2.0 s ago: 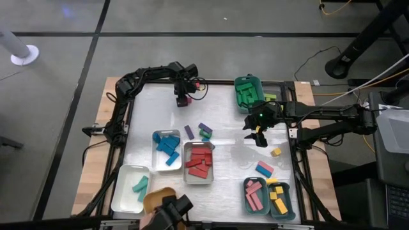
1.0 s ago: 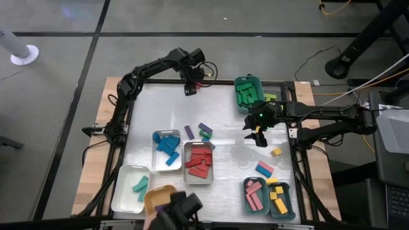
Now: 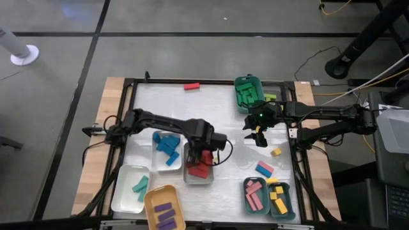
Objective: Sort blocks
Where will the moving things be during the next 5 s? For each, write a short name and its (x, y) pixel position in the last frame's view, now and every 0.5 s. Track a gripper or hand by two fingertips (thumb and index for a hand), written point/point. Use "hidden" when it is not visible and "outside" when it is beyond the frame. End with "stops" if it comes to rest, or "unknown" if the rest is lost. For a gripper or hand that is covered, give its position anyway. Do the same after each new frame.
orange bin of purple blocks: (164, 209) (164, 209) (164, 208) (164, 207) (167, 197) (167, 196) (167, 195) (167, 195) (167, 197) (167, 199) (167, 200)
hand: outside outside outside outside outside outside outside (155, 212)/(162, 203) (158, 212)/(166, 202) (162, 211)/(170, 202) (166, 211)/(175, 202)
robot's left gripper: (197, 143)/(196, 150) (188, 156)/(188, 164) (175, 189)/(174, 195) (164, 198)/(163, 202) (167, 172)/(167, 175) (183, 132)/(183, 136) (174, 88)/(176, 92) (186, 75)/(186, 75) (189, 86)/(189, 86) (195, 87)/(195, 87) (202, 84)/(202, 84)
robot's right gripper: (245, 138)/(243, 130) (245, 138)/(243, 130) (240, 136)/(239, 128) (236, 134)/(235, 126) (236, 134)/(235, 125) (221, 116)/(222, 107) (214, 104)/(216, 97) (217, 106)/(219, 98) (222, 112)/(223, 104) stops

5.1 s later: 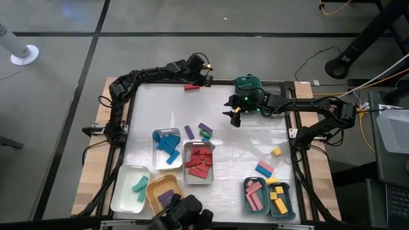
long red block: (192, 86) hidden (192, 86) (192, 86) (192, 86) (192, 86) (193, 87) (197, 95) (203, 104) (206, 110) (210, 115)
orange bin of purple blocks: (167, 201) (168, 201) (163, 198) (159, 196) stops
hand: (166, 211)/(176, 202) (175, 218)/(185, 206) (174, 215)/(181, 204) (170, 213)/(174, 201) (168, 213)/(171, 202) (167, 214)/(171, 203) (168, 215)/(172, 204) (175, 222)/(179, 211) (181, 228)/(186, 218) outside outside
robot's left gripper: (204, 83)/(204, 83) (216, 84)/(216, 84) (209, 83)/(209, 83) (200, 82)/(200, 82) (195, 83)/(195, 83) (195, 86)/(195, 86) (196, 86)/(196, 86) (201, 92)/(201, 92) (211, 108)/(211, 108) (215, 113)/(215, 113) (211, 98)/(211, 98)
robot's right gripper: (223, 113)/(225, 105) (223, 113)/(225, 106) (224, 114)/(225, 106) (224, 114)/(225, 106) (224, 114)/(225, 106) (224, 113)/(225, 106) (224, 113)/(225, 106) (224, 113)/(225, 106) (224, 114)/(225, 107) (226, 116)/(227, 109) (214, 117)/(216, 109)

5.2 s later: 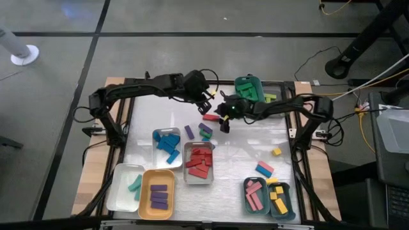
long red block: (211, 118) (211, 117) (210, 116) (208, 122) (205, 142) (204, 161) (202, 167) stops
purple block: (189, 132) (189, 132) (189, 132) (189, 132) (189, 132) (189, 132) (189, 132) (190, 133) (193, 125) stops
robot's left gripper: (207, 99)/(207, 99) (206, 110)/(206, 110) (202, 108)/(202, 108) (184, 110)/(184, 110) (176, 111)/(176, 111) (189, 110)/(189, 111) (188, 120)/(188, 120) (187, 132)/(187, 132) (193, 123)/(193, 123) (197, 110)/(197, 110) (192, 118)/(192, 118)
robot's right gripper: (213, 119)/(214, 112) (212, 121)/(214, 114) (213, 122)/(214, 118) (213, 117)/(213, 113) (210, 149)/(209, 143) (210, 163)/(208, 157) (208, 161)/(205, 149) (208, 149)/(207, 138) (207, 138)/(207, 128) (207, 127)/(209, 117) (203, 119)/(207, 111)

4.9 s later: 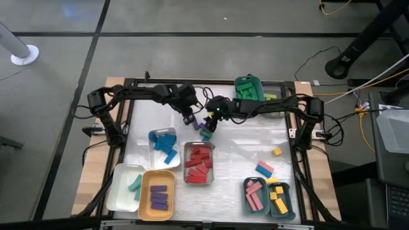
purple block: (195, 123) hidden hidden hidden (204, 119) hidden hidden hidden hidden hidden hidden
purple block: (205, 128) hidden hidden hidden (210, 128) (211, 129) (215, 129) stops
robot's left gripper: (193, 114)/(193, 114) (195, 126)/(195, 126) (202, 109)/(202, 109) (189, 112)/(189, 112) (192, 114)/(192, 114) (195, 124)/(195, 124) (195, 126)/(195, 127) (195, 126)/(195, 126) (177, 114)/(177, 114) (163, 119)/(163, 119) (165, 121)/(165, 121)
robot's right gripper: (204, 119)/(208, 111) (204, 119)/(208, 112) (204, 116)/(210, 109) (206, 124)/(205, 114) (208, 121)/(205, 112) (203, 122)/(200, 114) (209, 123)/(206, 115) (208, 120)/(207, 117) (206, 118)/(205, 114) (187, 129)/(186, 125) (172, 182)/(169, 178)

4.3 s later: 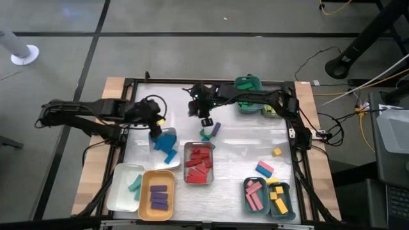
purple block: hidden hidden hidden (163, 190) (161, 183) stops
robot's left gripper: (165, 119)/(165, 119) (164, 121)/(164, 121) (165, 121)/(165, 121) (166, 120)/(166, 120) (166, 120)/(166, 120) (172, 118)/(172, 118) (184, 119)/(184, 119) (188, 120)/(188, 120) (188, 120)/(188, 120) (188, 120)/(188, 120) (183, 116)/(183, 116)
robot's right gripper: (196, 116)/(195, 112) (175, 162)/(172, 158) (168, 194)/(165, 190) (166, 194)/(162, 188) (175, 168)/(170, 159) (208, 133)/(204, 125) (220, 127)/(216, 120) (219, 131)/(214, 124) (219, 131)/(217, 126) (214, 113)/(213, 111) (195, 128)/(195, 128)

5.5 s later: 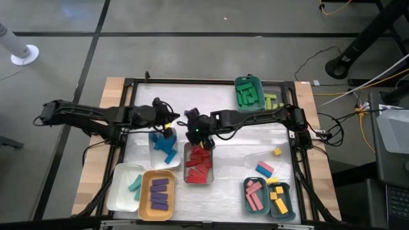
purple block: hidden (195, 112) (193, 114) (192, 114) hidden hidden hidden hidden hidden (155, 190) (154, 191)
robot's left gripper: (180, 115)/(180, 115) (185, 107)/(186, 112) (196, 99)/(198, 105) (191, 107)/(192, 113) (191, 110)/(192, 116) (189, 111)/(191, 116) (189, 111)/(190, 114) (183, 125)/(183, 128) (159, 171)/(158, 175) (155, 176)/(157, 182) (161, 170)/(162, 177)
robot's right gripper: (191, 131)/(191, 130) (196, 125)/(195, 124) (215, 115)/(215, 114) (227, 98)/(228, 97) (232, 94)/(233, 92) (231, 106)/(232, 105) (222, 115)/(222, 114) (217, 114)/(218, 113) (216, 117)/(216, 116) (215, 118)/(215, 117) (216, 114)/(216, 113)

